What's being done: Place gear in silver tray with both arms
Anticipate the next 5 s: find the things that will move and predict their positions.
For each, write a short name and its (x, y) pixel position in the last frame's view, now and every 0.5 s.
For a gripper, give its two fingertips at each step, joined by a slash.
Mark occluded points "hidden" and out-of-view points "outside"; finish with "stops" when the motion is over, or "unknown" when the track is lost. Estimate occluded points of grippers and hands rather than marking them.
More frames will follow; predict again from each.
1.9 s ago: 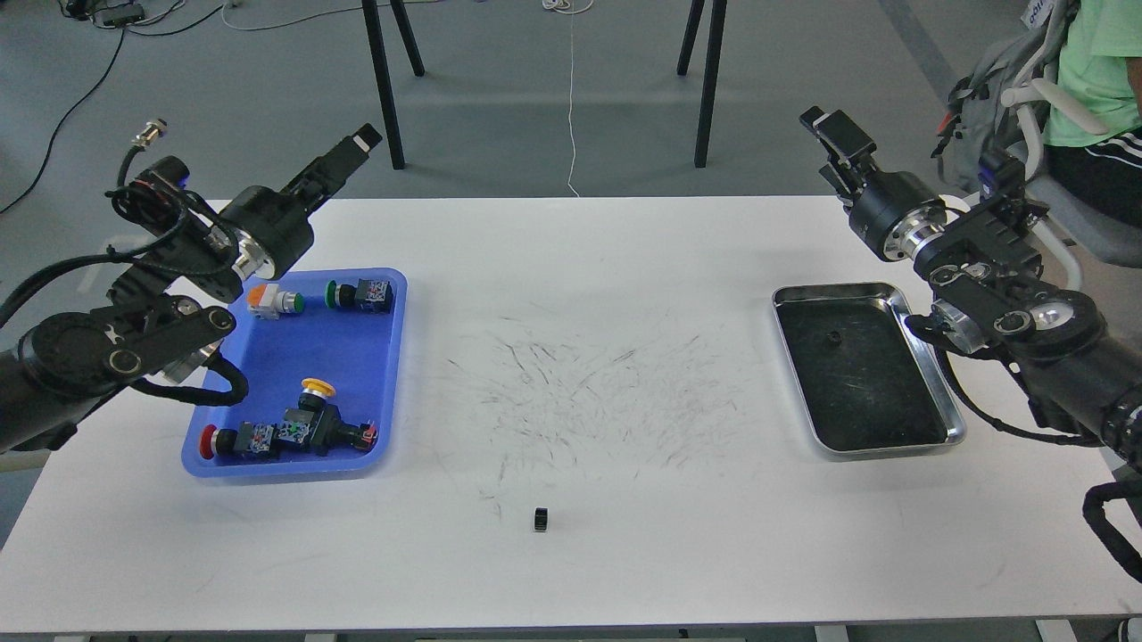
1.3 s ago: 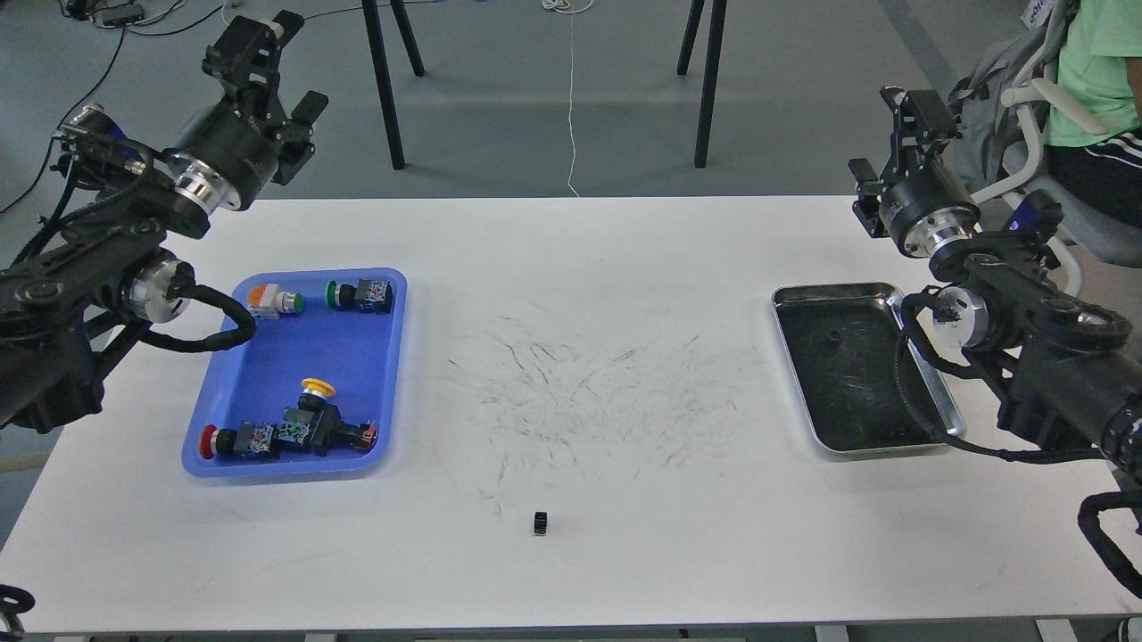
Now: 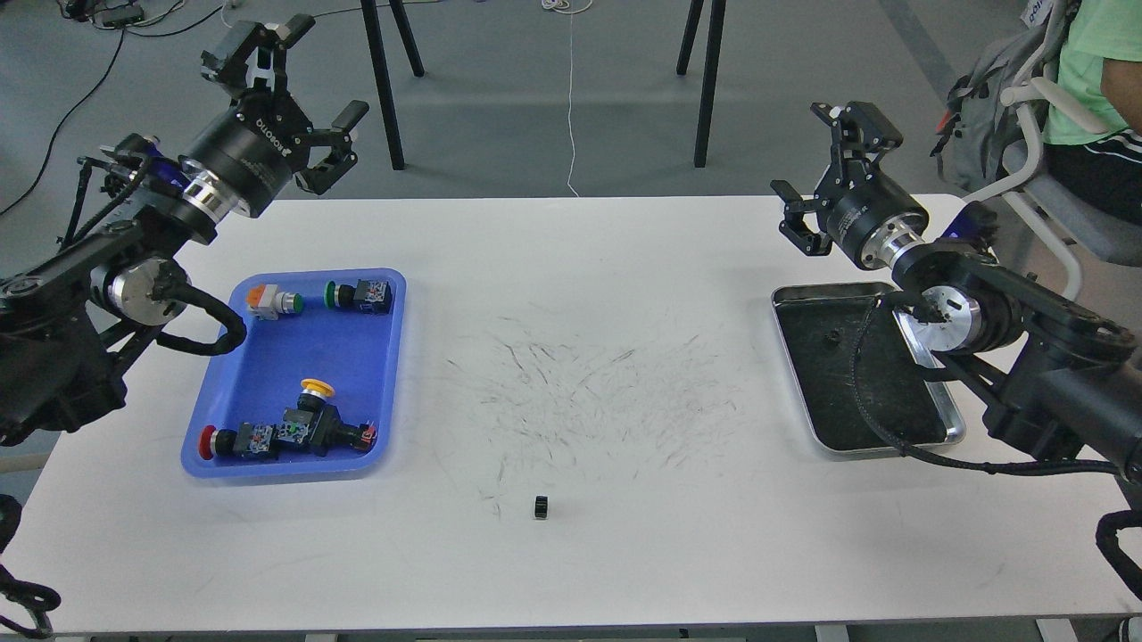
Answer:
robot's left gripper: (305, 24)/(355, 101) (285, 39)/(335, 115) (236, 24)/(291, 102) (225, 18)/(282, 97) (215, 12)/(273, 92) (196, 5)/(256, 87) (184, 14)/(245, 95) (188, 17)/(249, 98) (186, 18)/(247, 99) (183, 26)/(243, 106) (171, 28)/(232, 108)
robot's right gripper: (814, 108)/(776, 178) (727, 129)/(722, 199) (571, 278)/(619, 314) (522, 417)/(573, 389) (519, 508)/(545, 448) (546, 501)/(567, 438) (524, 511)/(545, 448) (532, 522)/(547, 457) (543, 531)/(553, 467) (541, 526)/(550, 468) (541, 529)/(549, 476)

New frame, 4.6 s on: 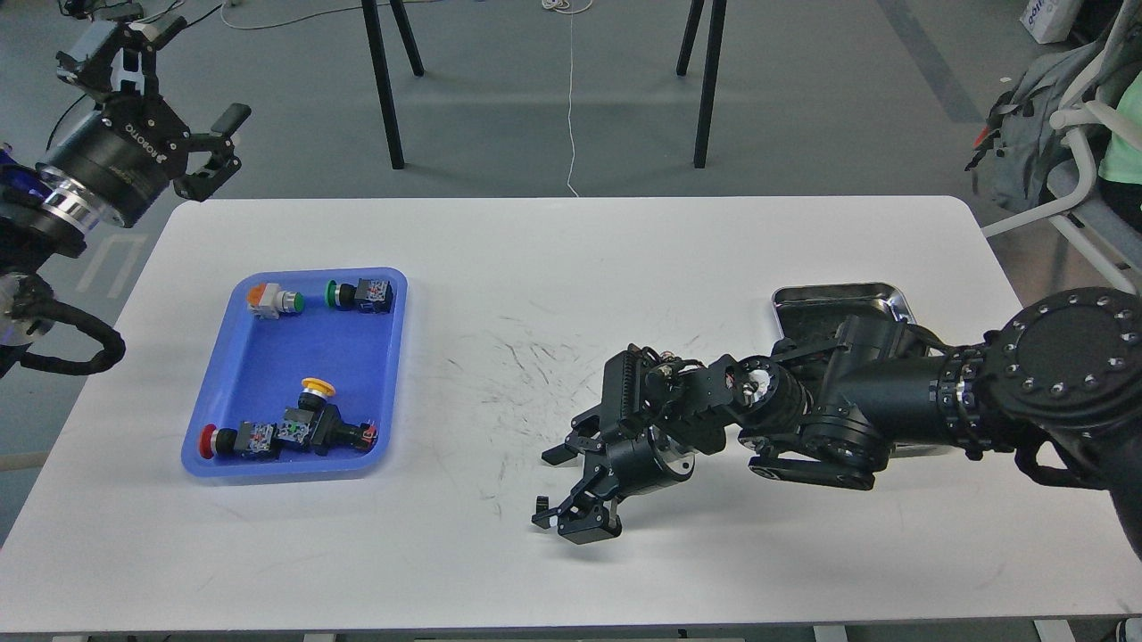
small black gear: (541, 506) (541, 506) (541, 506) (541, 506) (542, 498) (546, 488) (543, 426) (622, 330) (714, 325) (784, 381) (826, 414)
robot's left gripper: (175, 25)/(236, 105) (170, 28)/(231, 108) (167, 35)/(228, 115) (167, 39)/(228, 118) (169, 41)/(229, 119) (169, 46)/(229, 124) (177, 48)/(237, 126) (199, 54)/(256, 131) (223, 63)/(276, 139) (247, 73)/(298, 147) (253, 78)/(302, 152)
robot's right gripper: (542, 523)/(550, 470) (537, 527)/(544, 476) (537, 520)/(543, 476) (537, 519)/(542, 479) (544, 518)/(547, 491) (548, 500)/(548, 495) (553, 446)/(553, 445) (595, 334)/(596, 333) (750, 314)/(751, 312) (817, 351)/(817, 350) (861, 351)/(862, 350)

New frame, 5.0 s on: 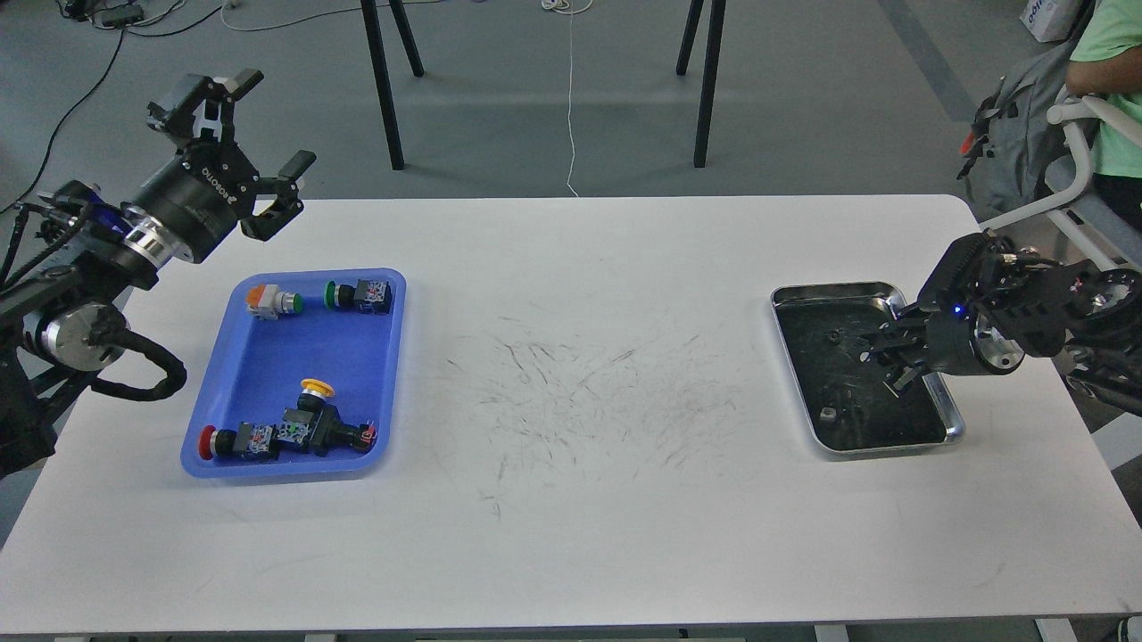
small black gear: (828, 416) (824, 429) (831, 432) (822, 424) (822, 400) (858, 412) (869, 400) (855, 401) (865, 403) stops
robot's left gripper: (254, 78)/(302, 152) (254, 85)/(302, 159) (252, 86)/(300, 159) (249, 87)/(297, 159) (267, 99)/(311, 170) (283, 99)/(325, 171) (293, 76)/(338, 149) (306, 33)/(351, 109) (265, 11)/(318, 90) (278, 30)/(330, 107) (289, 76)/(340, 145)
robot's right gripper: (859, 352)/(860, 351) (854, 369)/(855, 367) (863, 391)/(867, 384) (864, 409)/(882, 376) (840, 308)/(883, 269) (796, 202)/(844, 210) (781, 144)/(791, 196) (770, 110)/(761, 172) (810, 102)/(770, 167) (798, 139)/(760, 206) (832, 97)/(785, 165)

